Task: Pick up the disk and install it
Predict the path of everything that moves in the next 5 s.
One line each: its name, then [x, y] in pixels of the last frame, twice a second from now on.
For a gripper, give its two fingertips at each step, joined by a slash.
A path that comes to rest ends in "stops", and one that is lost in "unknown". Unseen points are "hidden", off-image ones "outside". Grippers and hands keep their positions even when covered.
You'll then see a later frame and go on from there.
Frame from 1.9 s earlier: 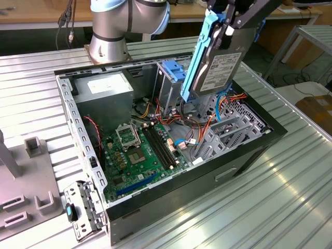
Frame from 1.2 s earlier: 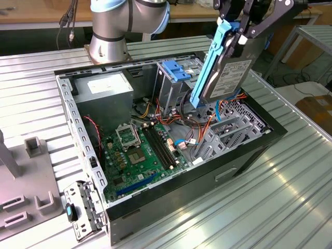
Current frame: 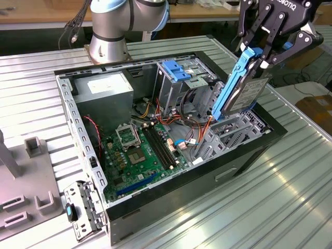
hard disk in blue caddy: [248, 81] [249, 85] [249, 88] [249, 92] [249, 95] [248, 97] [248, 98] stops
gripper: [243, 64]/[254, 73] [244, 69]/[254, 78] [244, 73]/[254, 82] [244, 78]/[254, 88] [244, 81]/[254, 90] [243, 82]/[253, 92] stops

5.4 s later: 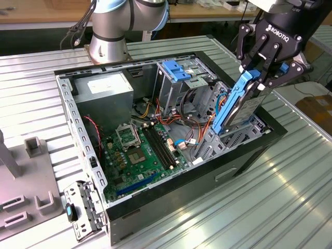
hard disk in blue caddy: [247, 100] [246, 102] [245, 103] [243, 104] [242, 106] [240, 108] [238, 111] [237, 113] [235, 115] [231, 121] [227, 129]
gripper: [242, 85]/[251, 94] [241, 86]/[251, 95] [241, 87]/[250, 96] [239, 89]/[249, 98] [238, 92]/[247, 101] [236, 95]/[245, 104] [234, 99]/[242, 108] [232, 102]/[240, 111] [230, 105]/[238, 114] [230, 104]/[239, 114] [232, 106]/[238, 113]

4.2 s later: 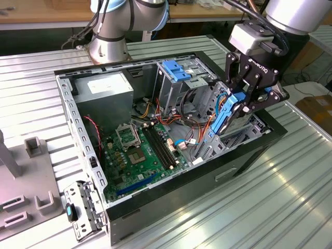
hard disk in blue caddy: [234, 116] [229, 124] [225, 132] [222, 137] stops
gripper: [230, 105]/[238, 114] [229, 103]/[239, 115] [235, 107]/[239, 111] [243, 107]/[243, 108] [243, 107]/[244, 107] [243, 107]/[244, 107] [243, 107]/[244, 107] [246, 107]/[247, 107] [251, 106]/[251, 106] [252, 106]/[252, 106] [254, 105]/[254, 105]

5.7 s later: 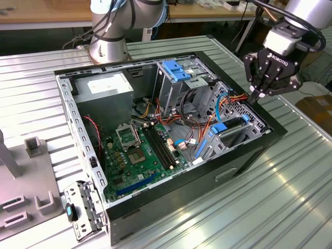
gripper: [252, 99]/[253, 99] [251, 97]/[251, 97] [251, 95]/[254, 97] [248, 92]/[259, 98] [248, 93]/[258, 98] [249, 94]/[257, 97] [251, 95]/[255, 96] [251, 95]/[255, 96] [249, 95]/[257, 97] [248, 94]/[255, 95] [245, 93]/[252, 93]

